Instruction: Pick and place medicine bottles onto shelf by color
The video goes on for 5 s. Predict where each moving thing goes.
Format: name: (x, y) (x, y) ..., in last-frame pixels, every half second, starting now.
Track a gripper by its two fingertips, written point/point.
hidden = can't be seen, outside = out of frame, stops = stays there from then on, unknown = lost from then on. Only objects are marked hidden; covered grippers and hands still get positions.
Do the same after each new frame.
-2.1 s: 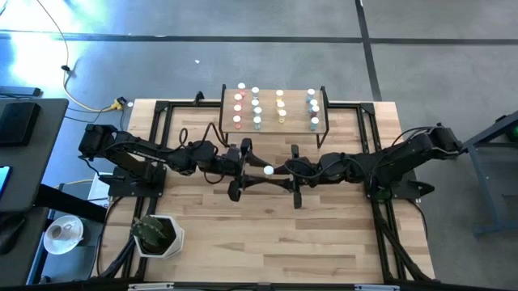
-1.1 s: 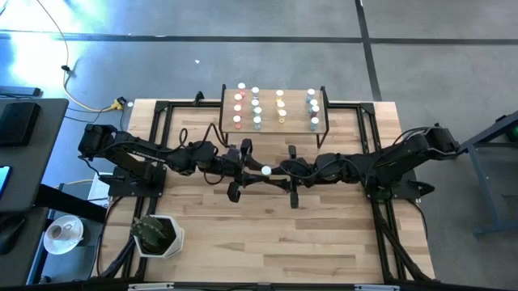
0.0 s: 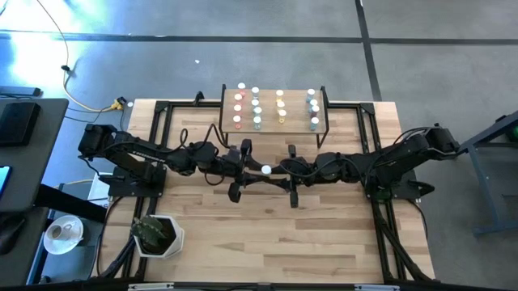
robot's left gripper: (272, 171)/(271, 176) (272, 169)/(271, 175) (271, 169)/(270, 175) (268, 172)/(268, 178) (268, 172)/(268, 178) (268, 171)/(268, 177) (269, 168)/(269, 174) (269, 167)/(269, 173) (269, 167)/(269, 173) (270, 166)/(269, 175) (269, 160)/(269, 173)
robot's right gripper: (264, 180)/(264, 174) (267, 180)/(268, 168) (279, 170)/(279, 156) (270, 163)/(270, 150) (267, 171)/(268, 159) (264, 176)/(265, 164) (264, 174)/(264, 165) (264, 174)/(264, 165) (264, 173)/(264, 166) (264, 172)/(264, 166) (267, 169)/(268, 162)

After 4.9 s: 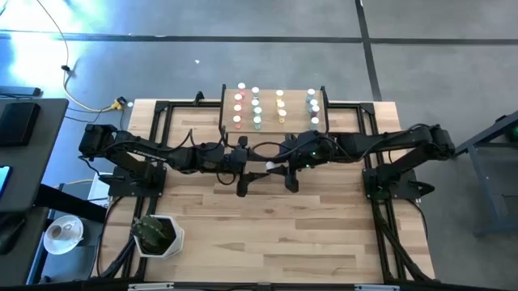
yellow bottle with white cap: (270, 167) (274, 155) (280, 126) (289, 124) (285, 124) stops
robot's left gripper: (269, 161)/(270, 174) (262, 151)/(263, 164) (255, 148)/(256, 162) stops
robot's right gripper: (266, 171)/(266, 165) (270, 159)/(270, 152) (275, 131)/(276, 125) (287, 123)/(289, 117) (283, 127)/(285, 122) (277, 128)/(279, 123) stops

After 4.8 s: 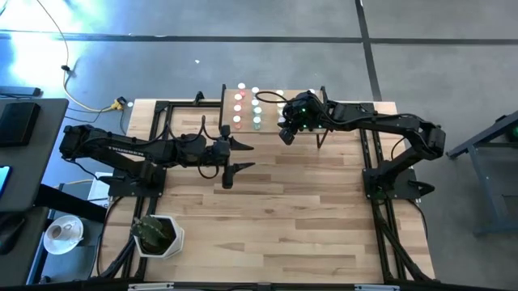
robot's left gripper: (254, 150)/(255, 163) (254, 150)/(255, 163) (254, 150)/(255, 163) (254, 150)/(255, 163) (254, 150)/(255, 163) (247, 148)/(247, 162) (224, 150)/(225, 164) (211, 147)/(213, 160) (205, 152)/(206, 164) (205, 157)/(207, 168) (205, 157)/(206, 168)
robot's right gripper: (278, 126)/(281, 122) (278, 125)/(282, 121) (278, 128)/(284, 121) (277, 125)/(283, 118) (278, 121)/(283, 113) (280, 127)/(283, 117) (293, 145)/(296, 134) (311, 162)/(311, 152) (317, 171)/(317, 162) (321, 174)/(320, 164) (321, 176)/(320, 166)

